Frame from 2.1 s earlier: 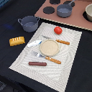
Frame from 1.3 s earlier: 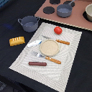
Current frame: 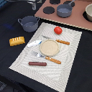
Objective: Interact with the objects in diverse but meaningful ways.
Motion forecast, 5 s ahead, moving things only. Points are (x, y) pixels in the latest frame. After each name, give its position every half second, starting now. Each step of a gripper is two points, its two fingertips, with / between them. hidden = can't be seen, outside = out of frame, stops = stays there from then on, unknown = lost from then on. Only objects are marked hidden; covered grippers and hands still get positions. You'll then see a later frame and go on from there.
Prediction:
gray two-handled pot: (29, 24) (29, 24) (29, 24) (29, 24) (29, 24) (29, 24) (29, 24) (29, 24) (32, 24) (34, 24) (36, 21)
gripper: (35, 7)/(40, 0) (33, 11)/(39, 4) (30, 17)/(37, 10) (29, 23)/(36, 17) (27, 25)/(35, 19) (27, 27)/(34, 21) (27, 29)/(34, 23) (27, 30)/(34, 24) (30, 28)/(32, 26) (31, 27)/(31, 27) (31, 22)/(31, 22)

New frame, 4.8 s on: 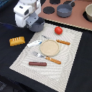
gray two-handled pot: (36, 24) (37, 17) (40, 8) (42, 5) (44, 2) (45, 3) (47, 4) (49, 5) stops
gripper: (31, 25)/(31, 25) (31, 16)/(31, 16) (34, 6)/(34, 6) (40, 4)/(40, 4) (41, 3)/(41, 2) (43, 3)/(43, 3) (46, 5)/(46, 5) (48, 7)/(48, 7) (48, 6)/(49, 4) outside outside

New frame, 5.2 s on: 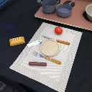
yellow toy bread loaf: (17, 41) (17, 41) (17, 41) (17, 41) (17, 41) (17, 41) (17, 41) (17, 41) (18, 40) (23, 37) (27, 35)
gripper: outside (33, 7)/outside (25, 19)/(29, 10) (22, 30)/(25, 21) (20, 39)/(22, 29) (19, 42)/(20, 33) (19, 45)/(20, 36) (19, 45)/(20, 36) (20, 42)/(20, 37) (23, 36)/(23, 31) (29, 33)/(29, 28)

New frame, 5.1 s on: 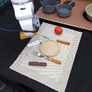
yellow toy bread loaf: (28, 34) (37, 38) (43, 40) (48, 42) (50, 45) (50, 47) stops
gripper: (31, 34)/(31, 29) (39, 37)/(38, 32) (46, 40)/(44, 35) (51, 42)/(50, 37) (54, 46)/(53, 40) (57, 45)/(57, 36) (64, 34)/(67, 24) (61, 30)/(70, 23) (60, 29)/(69, 23) (59, 32)/(67, 26) (58, 34)/(65, 28)

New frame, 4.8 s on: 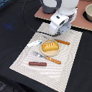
red toy tomato: hidden hidden hidden (63, 24) (60, 24) (53, 29) (47, 33) (40, 35) (34, 37) (26, 42) (18, 46)
gripper: (58, 34)/(66, 28) (59, 33)/(65, 28) (61, 31)/(65, 28) (63, 28)/(68, 25) (58, 26)/(63, 23) (51, 31)/(56, 28) (44, 35)/(50, 32) (37, 36)/(44, 33) (30, 39)/(38, 36) (22, 43)/(30, 41) (13, 48)/(22, 46)

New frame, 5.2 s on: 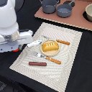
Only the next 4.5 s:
red toy tomato: (15, 47) (16, 51) (17, 50) (18, 50) (19, 50) (19, 50) stops
gripper: (11, 49)/(19, 47) (11, 50)/(19, 48) (10, 49)/(24, 46) (19, 45)/(33, 40) (27, 44)/(35, 35) (32, 44)/(35, 34) (35, 43)/(34, 33) (35, 44)/(34, 35) (34, 46)/(33, 36) (34, 46)/(33, 37)

